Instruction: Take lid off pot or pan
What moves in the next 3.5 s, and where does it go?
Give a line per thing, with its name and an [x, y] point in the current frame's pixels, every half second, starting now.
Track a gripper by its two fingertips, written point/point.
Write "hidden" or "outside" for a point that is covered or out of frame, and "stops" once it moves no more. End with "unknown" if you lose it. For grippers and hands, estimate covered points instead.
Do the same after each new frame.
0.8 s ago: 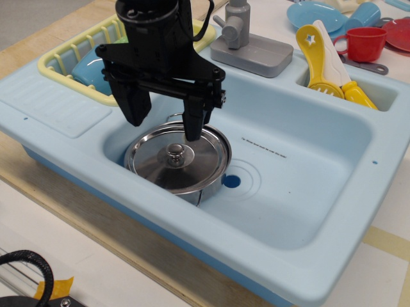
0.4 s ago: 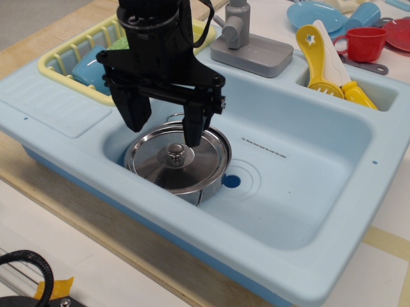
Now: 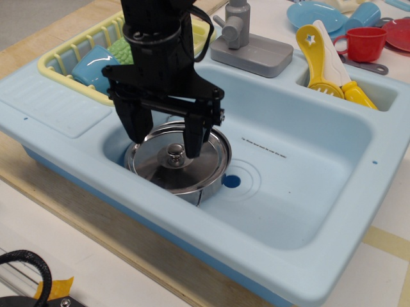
steel pot lid: [176, 159] [176, 159] [177, 159] [178, 159] [177, 154] [200, 131] [265, 135] [283, 148]
black robot gripper: [139, 142]/[192, 157] [141, 147]/[193, 161] [148, 152]/[191, 164] [160, 157]/[186, 163] [166, 155]/[185, 157] [189, 133]/[210, 135] [252, 139]/[274, 139] [270, 152]/[291, 152]

